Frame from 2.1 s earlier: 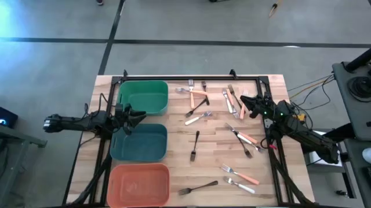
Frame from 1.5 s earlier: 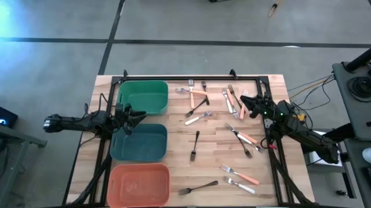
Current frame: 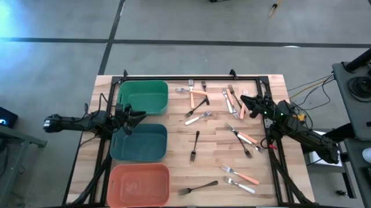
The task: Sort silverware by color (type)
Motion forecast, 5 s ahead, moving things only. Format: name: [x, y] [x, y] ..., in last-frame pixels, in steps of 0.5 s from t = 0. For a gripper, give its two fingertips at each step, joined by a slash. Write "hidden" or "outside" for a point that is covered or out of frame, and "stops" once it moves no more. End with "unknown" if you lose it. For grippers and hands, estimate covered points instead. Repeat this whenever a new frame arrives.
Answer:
pink-handled fork: [243, 105] [243, 105] [243, 105] [243, 105] [243, 105] [243, 105] [243, 105] [243, 105] [240, 101] [224, 85] [211, 74]
robot's right gripper: [238, 98]/[238, 97] [238, 97]/[238, 97] [241, 93]/[243, 93] [245, 92]/[247, 91] [246, 91]/[250, 91] [243, 100]/[248, 99] [241, 102]/[246, 102] [242, 101]/[244, 101] [242, 97]/[243, 97] [220, 76]/[221, 76] [211, 67]/[212, 67]

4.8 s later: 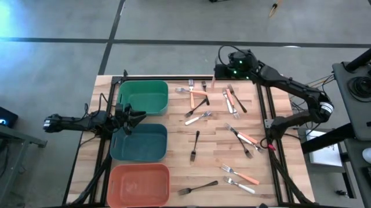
pink-handled fork: [214, 75] [205, 74] [196, 74] [187, 71] [181, 72] [179, 71] [178, 70] [176, 70] [174, 70] [172, 71] [169, 71]
robot's left gripper: [146, 113]/[146, 116] [146, 112]/[146, 115] [141, 105]/[140, 107] [150, 101]/[151, 103] [161, 91]/[163, 94] [174, 87]/[176, 90] [172, 78]/[175, 81] [173, 77]/[176, 80] stops
robot's right gripper: [214, 69]/[214, 69] [210, 68]/[210, 68] [198, 72]/[198, 72] [185, 68]/[186, 68] [179, 70]/[179, 69] [177, 70]/[177, 70] [177, 68]/[177, 68] [175, 67]/[175, 66] [172, 70]/[172, 69] [171, 73]/[171, 73] [172, 72]/[172, 72]

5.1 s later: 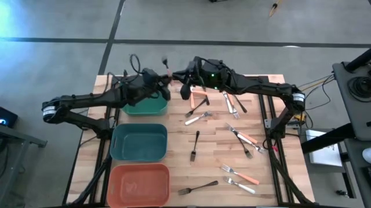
pink-handled fork: [169, 71] hidden [144, 110] stops
pink-handled fork: [232, 103] [232, 103] [232, 103] [232, 103] [232, 103] [232, 103] [221, 97] [207, 89] [194, 80] [182, 80] [176, 82]
robot's left gripper: [171, 75]/[172, 76] [139, 89]/[140, 89] [137, 97]/[140, 101] [145, 90]/[149, 93] [145, 83]/[148, 86] [146, 83]/[150, 87] [145, 83]/[149, 87] [160, 82]/[164, 85] [165, 78]/[168, 81] [167, 75]/[170, 78] [167, 74]/[170, 77]
robot's right gripper: [173, 74]/[174, 73] [199, 85]/[202, 82] [221, 95]/[223, 93] [226, 98]/[229, 97] [229, 97]/[232, 96] [230, 99]/[232, 99] [230, 98]/[231, 98] [212, 79]/[214, 79] [193, 76]/[194, 75] [179, 79]/[180, 78] [175, 79]/[176, 78]

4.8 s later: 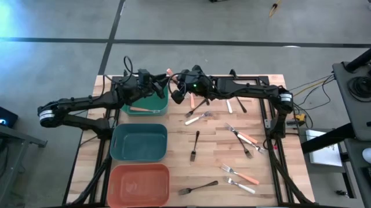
pink-handled fork: [145, 110] [145, 110] [145, 110] [145, 110] [139, 110] [135, 109] stops
pink-handled fork: [176, 81] [176, 83] [174, 84] [170, 86] [159, 88] [140, 90] [141, 92] [148, 93] [148, 96] [145, 99] [143, 101]
robot's left gripper: [167, 75]/[170, 77] [167, 72]/[170, 75] [171, 74]/[173, 76] [171, 76]/[171, 76] [156, 80]/[157, 81] [136, 78]/[137, 78] [134, 85]/[136, 86] [141, 80]/[143, 81] [132, 84]/[134, 85] [132, 82]/[134, 83] [134, 81]/[136, 82]
robot's right gripper: [175, 79]/[176, 78] [174, 81]/[175, 80] [173, 84]/[174, 82] [173, 84]/[174, 82] [189, 87]/[194, 81] [202, 84]/[207, 80] [223, 86]/[227, 83] [235, 100]/[240, 98] [235, 100]/[239, 98] [235, 102]/[238, 101] [236, 102]/[236, 101]

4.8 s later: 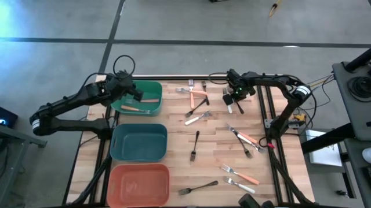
black fork: [235, 99] [232, 94] [227, 89] [214, 83] [209, 81] [208, 79] [208, 78] [206, 78] [204, 80] [203, 82] [199, 82]
robot's left gripper: [133, 82]/[135, 83] [143, 79]/[145, 80] [161, 89]/[161, 90] [176, 87]/[176, 88] [190, 86]/[190, 88] [200, 80]/[200, 82] [204, 76]/[205, 78] [203, 75]/[204, 77] [203, 74]/[204, 75] [203, 75]/[204, 75] [200, 71]/[200, 71]
robot's right gripper: [236, 103]/[236, 103] [234, 94]/[234, 94] [226, 88]/[226, 88] [213, 86]/[213, 86] [207, 86]/[208, 86] [207, 83]/[207, 83] [208, 80]/[208, 79] [206, 80]/[206, 80] [204, 84]/[204, 84] [202, 85]/[203, 85] [206, 85]/[207, 85]

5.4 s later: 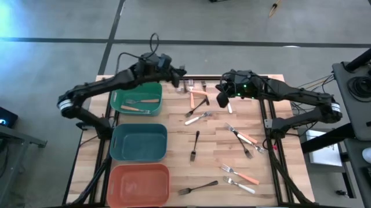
black fork: [184, 80] hidden hidden [144, 139] [152, 137] [158, 135] stops
robot's left gripper: [186, 74]/[186, 74] [149, 109]/[149, 109] [137, 129]/[137, 129] [141, 137]/[141, 137] [144, 142]/[146, 145] [155, 125]/[158, 130] [156, 116]/[159, 121] [156, 116]/[159, 121] [156, 116]/[159, 121] [158, 118]/[161, 124] [159, 120]/[162, 125]
robot's right gripper: [215, 87]/[216, 87] [223, 92]/[225, 90] [240, 104]/[245, 100] [248, 113]/[252, 109] [253, 118]/[256, 114] [249, 129]/[253, 126] [244, 135]/[247, 131] [239, 135]/[242, 132] [235, 135]/[238, 131] [233, 131]/[235, 128] [232, 129]/[235, 126]

